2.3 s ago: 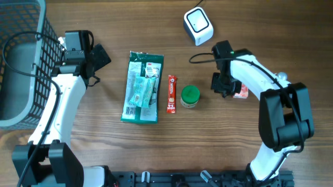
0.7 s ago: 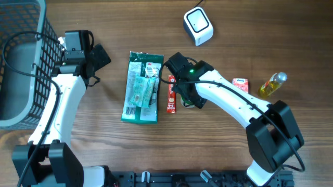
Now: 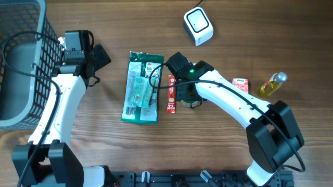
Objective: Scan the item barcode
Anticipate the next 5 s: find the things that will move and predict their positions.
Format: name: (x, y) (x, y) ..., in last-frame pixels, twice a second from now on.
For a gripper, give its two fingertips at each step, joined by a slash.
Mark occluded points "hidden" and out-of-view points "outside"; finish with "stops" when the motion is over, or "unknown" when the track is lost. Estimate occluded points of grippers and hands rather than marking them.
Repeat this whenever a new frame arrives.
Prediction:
small jar with green lid: (190, 96) (190, 96) (190, 96) (190, 96) (196, 94) (201, 94) stops
robot's right gripper: (182, 95)/(198, 94) (180, 98)/(203, 90) (181, 93)/(200, 96) (182, 94)/(199, 94) (193, 93)/(210, 94) (191, 92)/(215, 93) (191, 91)/(215, 91) (191, 91)/(214, 90) (192, 94)/(213, 93) stops

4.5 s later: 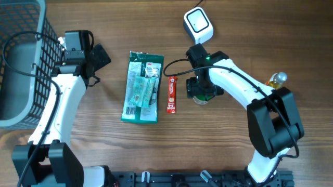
small jar with green lid: (201, 94) (201, 94) (201, 94) (201, 94) (202, 94) (203, 94) (194, 100) (182, 106) (183, 103) (187, 97) (190, 92)
robot's right gripper: (192, 94)/(212, 93) (192, 95)/(211, 93) (193, 96)/(212, 94) (192, 96)/(212, 94) (193, 96)/(211, 95) (195, 98)/(211, 97) (177, 102)/(192, 109) (169, 104)/(183, 117) (168, 104)/(181, 117) (169, 101)/(183, 113) (182, 89)/(197, 96)

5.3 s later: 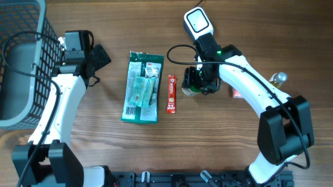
small jar with green lid: (192, 87) (200, 71) (206, 22) (199, 11) (197, 5) (213, 9) (219, 87) (222, 92) (222, 92) (228, 94) (233, 95)
robot's right gripper: (183, 86)/(199, 89) (191, 72)/(208, 73) (197, 22)/(214, 21) (191, 2)/(207, 2) (189, 3)/(204, 3) (205, 14)/(223, 13) (210, 88)/(226, 90) (209, 94)/(233, 97) (213, 68)/(214, 68) (217, 88)/(219, 88) (188, 88)/(193, 88)

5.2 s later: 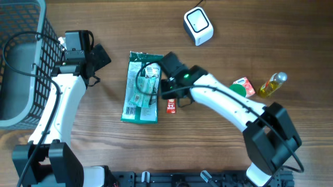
red Nescafe stick sachet: (172, 94) (174, 95) (176, 96) (179, 97) (181, 97) (180, 100) (177, 104) stops
robot's right gripper: (165, 91)/(171, 90) (163, 81)/(164, 81) (171, 81)/(171, 81) (190, 92)/(193, 92) (192, 88)/(194, 88) (198, 100)/(203, 99) (194, 114)/(200, 113) (186, 111)/(192, 109) (187, 110)/(191, 108) (186, 112)/(191, 110) (185, 111)/(190, 109)

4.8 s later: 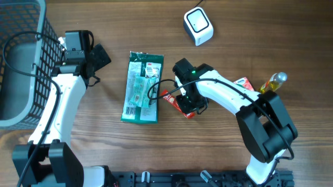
red Nescafe stick sachet: (177, 104) (177, 104) (177, 104) (177, 104) (177, 104) (177, 104) (179, 102) (184, 98) (187, 96) stops
robot's right gripper: (185, 112)/(190, 109) (188, 108)/(189, 107) (192, 105)/(194, 104) (192, 105)/(194, 104) (192, 105)/(194, 104) (193, 105)/(194, 105) (183, 112)/(191, 108) (191, 108)/(191, 107) stops

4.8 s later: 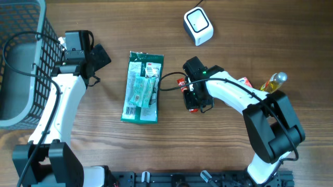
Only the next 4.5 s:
red Nescafe stick sachet: (187, 96) (187, 97) (192, 78) (197, 70) (192, 73) (187, 77) (183, 78) (177, 76) (169, 77) (166, 75)
robot's left gripper: (79, 68)/(101, 54) (79, 68)/(101, 54) (79, 68)/(101, 54) (79, 68)/(101, 54) (84, 69)/(106, 56) (122, 84)/(139, 74) (160, 74)/(172, 70) (171, 72)/(179, 69) (173, 68)/(179, 66) (176, 63)/(179, 62)
robot's right gripper: (192, 106)/(192, 106) (192, 106)/(192, 106) (196, 88)/(196, 88) (202, 84)/(202, 84) (200, 87)/(199, 87) (190, 91)/(190, 91) (189, 92)/(189, 92) (181, 90)/(181, 90) (177, 89)/(177, 89) (169, 88)/(169, 88)

